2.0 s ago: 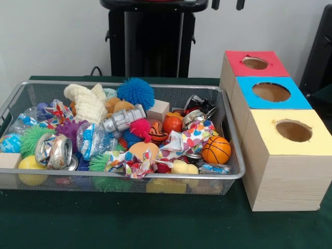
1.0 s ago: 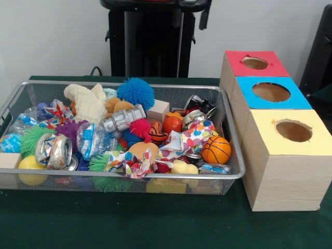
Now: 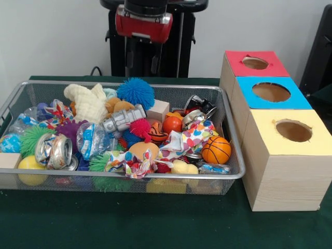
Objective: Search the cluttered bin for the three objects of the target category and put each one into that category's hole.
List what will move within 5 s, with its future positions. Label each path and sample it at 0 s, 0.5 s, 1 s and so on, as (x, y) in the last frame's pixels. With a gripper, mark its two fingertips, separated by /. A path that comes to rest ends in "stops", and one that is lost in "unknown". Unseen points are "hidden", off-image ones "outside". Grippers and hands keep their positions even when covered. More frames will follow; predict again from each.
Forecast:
crushed clear plastic bottle with blue label: (95, 141) (95, 141) (95, 141) (95, 141) (92, 142) (89, 144) (93, 142) stops
gripper: (148, 72)/(129, 68) (145, 98)/(126, 94) (129, 107)/(110, 103) (123, 113)/(105, 109) (120, 124)/(102, 119) (113, 117)/(95, 112) (124, 91)/(107, 86) (128, 89)/(111, 84) (124, 95)/(107, 89) (101, 100)/(85, 93) (81, 103)/(66, 96)

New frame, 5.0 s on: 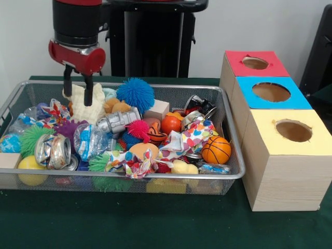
crushed clear plastic bottle with blue label: (93, 142) (92, 142) (95, 142) (100, 140) (117, 137) (136, 133) (137, 126) (142, 98) (152, 68) (166, 48) (183, 43)
gripper: (81, 103)/(66, 96) (74, 124)/(59, 119) (87, 144)/(73, 140) (101, 151)/(87, 149) (116, 151)/(104, 150) (129, 144)/(127, 144) (131, 136)/(129, 136) (135, 108)/(133, 108) (144, 76)/(142, 75) (159, 55)/(157, 55) (174, 51)/(172, 50)

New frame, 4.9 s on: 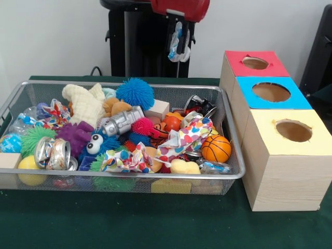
crushed clear plastic bottle with blue label: (179, 44) (197, 42) (215, 38) (223, 40) (224, 46) (235, 47) (250, 51) (253, 55) (256, 60) (270, 59) (273, 47)
gripper: (172, 51)/(170, 51) (190, 49)/(189, 49) (208, 45)/(206, 45) (216, 48)/(214, 47) (216, 54)/(214, 54) (230, 55)/(228, 54) (245, 56)/(244, 55) (246, 63)/(245, 62) (248, 67)/(247, 67) (262, 66)/(260, 65) (265, 52)/(264, 51)

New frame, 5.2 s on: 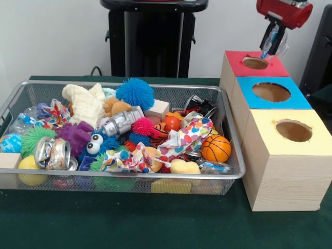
crushed clear plastic bottle with blue label: (274, 43) (258, 44) (237, 42) (257, 43) (275, 49) (270, 55) (262, 56) (272, 57) (271, 66) (265, 72) (264, 75)
gripper: (264, 51)/(263, 50) (246, 51)/(244, 51) (222, 49)/(220, 48) (250, 49)/(249, 48) (268, 53)/(267, 52) (259, 63)/(257, 62) (254, 56)/(252, 55) (265, 55)/(264, 54) (266, 64)/(264, 63) (258, 70)/(257, 69) (258, 75)/(257, 74)

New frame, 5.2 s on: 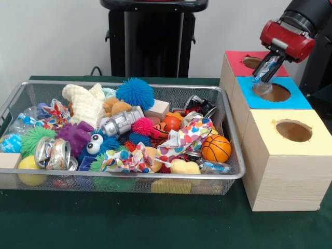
crushed clear plastic bottle with blue label: (265, 77) (262, 76) (265, 84) hidden hidden hidden hidden hidden hidden hidden hidden
gripper: (259, 76)/(257, 75) (255, 74)/(253, 73) (260, 76)/(246, 68) (263, 76)/(248, 68) (253, 76)/(239, 69) (210, 55)/(200, 48) (155, 36)/(150, 30) (119, 45)/(113, 36) (115, 56)/(105, 47) (104, 63)/(93, 54) (126, 59)/(114, 51)

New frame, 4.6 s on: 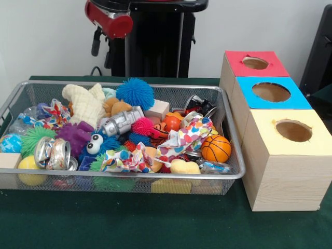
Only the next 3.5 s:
gripper: (103, 64)/(93, 55) (135, 54)/(122, 46) (184, 43)/(168, 33) (229, 63)/(211, 55) (228, 79)/(210, 70) (226, 83)/(207, 73) (224, 84)/(205, 74) (217, 85)/(199, 76)

